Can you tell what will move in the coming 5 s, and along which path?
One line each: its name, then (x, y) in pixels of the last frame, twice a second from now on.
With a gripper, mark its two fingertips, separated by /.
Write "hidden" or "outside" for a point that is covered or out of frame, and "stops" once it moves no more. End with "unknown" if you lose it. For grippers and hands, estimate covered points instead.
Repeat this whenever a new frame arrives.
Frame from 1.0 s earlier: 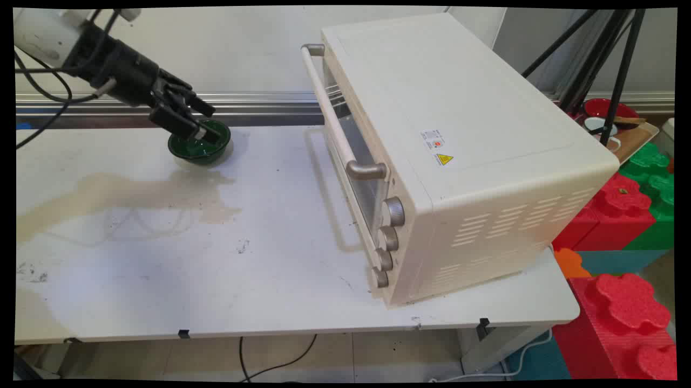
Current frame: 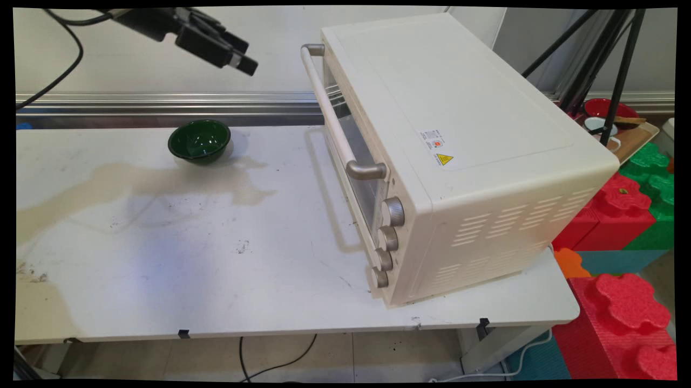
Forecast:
toaster oven glass door with handle: (348, 144) (348, 144) (348, 144) (348, 144) (348, 144) (348, 144) (346, 145) (340, 148) (327, 154) (315, 160) (304, 168)
black robot gripper: (255, 70)/(246, 47) (281, 68)/(271, 44) (301, 78)/(292, 53) (313, 87)/(302, 63) (323, 83)/(318, 77) (332, 93)/(327, 87) (336, 105)/(332, 98) (330, 114)/(326, 108) (309, 132)/(305, 125) (288, 149)/(285, 143) (269, 168)/(266, 162)

